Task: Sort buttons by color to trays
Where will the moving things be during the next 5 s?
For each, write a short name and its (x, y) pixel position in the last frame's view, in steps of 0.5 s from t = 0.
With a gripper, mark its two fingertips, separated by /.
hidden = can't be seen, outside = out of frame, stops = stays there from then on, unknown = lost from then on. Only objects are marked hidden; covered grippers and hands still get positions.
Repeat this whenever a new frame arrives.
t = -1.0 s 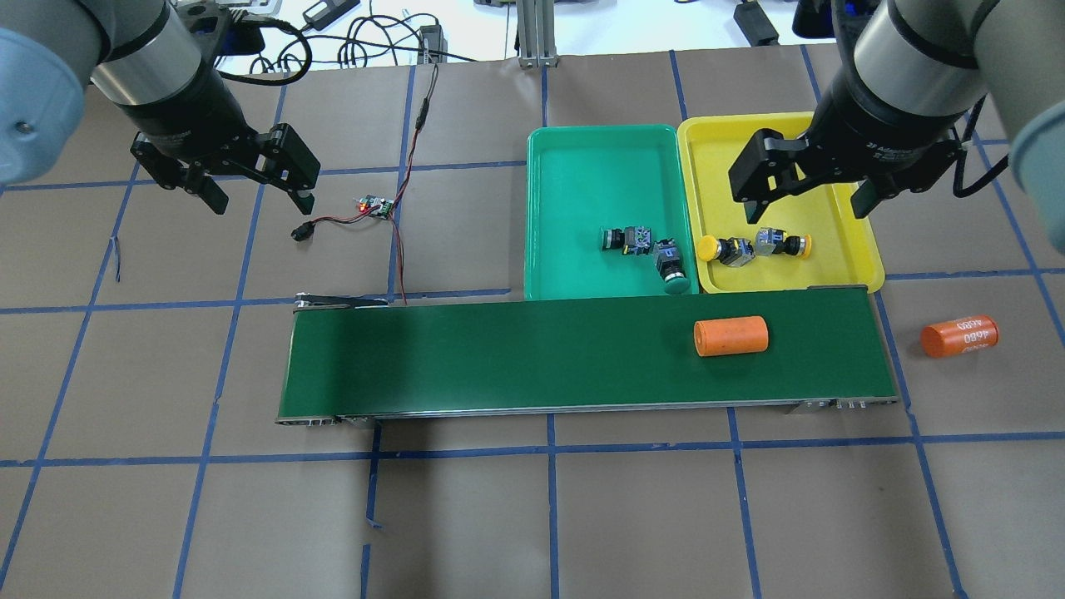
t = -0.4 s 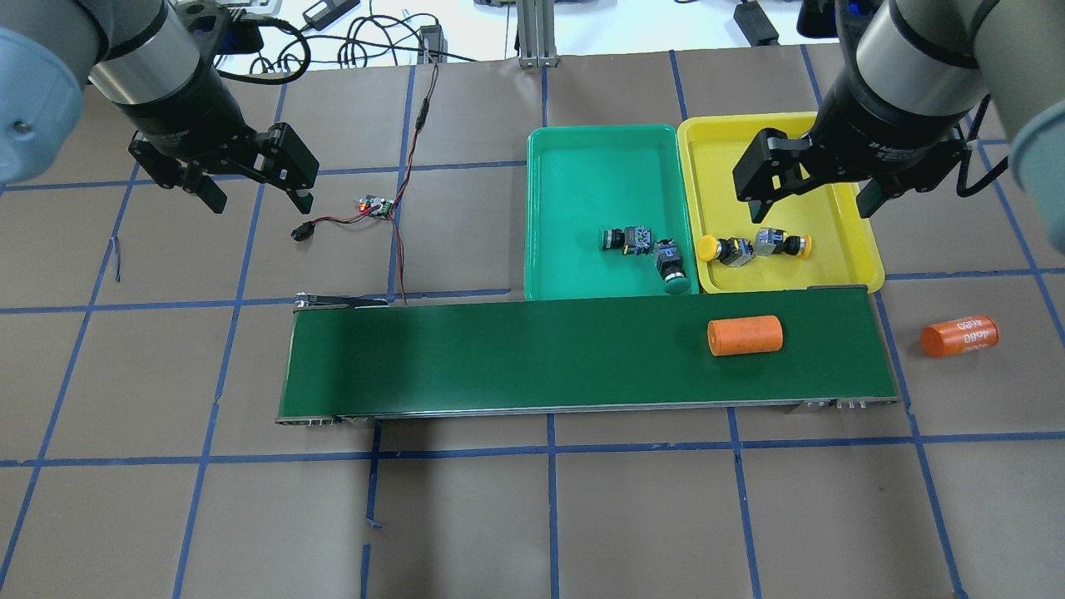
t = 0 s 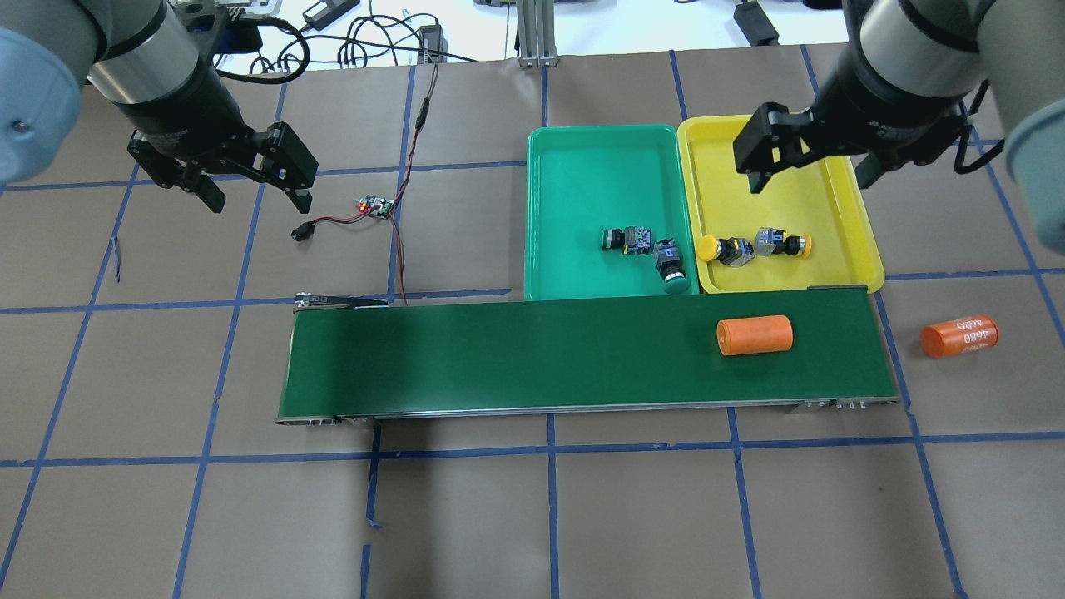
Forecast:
plain orange cylinder: (756, 334) (768, 334) (780, 333) (793, 333) (806, 332) (818, 332) (830, 331) (843, 331) (856, 329) (868, 329) (881, 328)
robot's right gripper: (756, 184)/(854, 182) (748, 152)/(844, 150) (734, 132)/(828, 132) (739, 166)/(833, 166) (737, 171)/(831, 171) (739, 166)/(833, 164) (737, 146)/(829, 145) stops

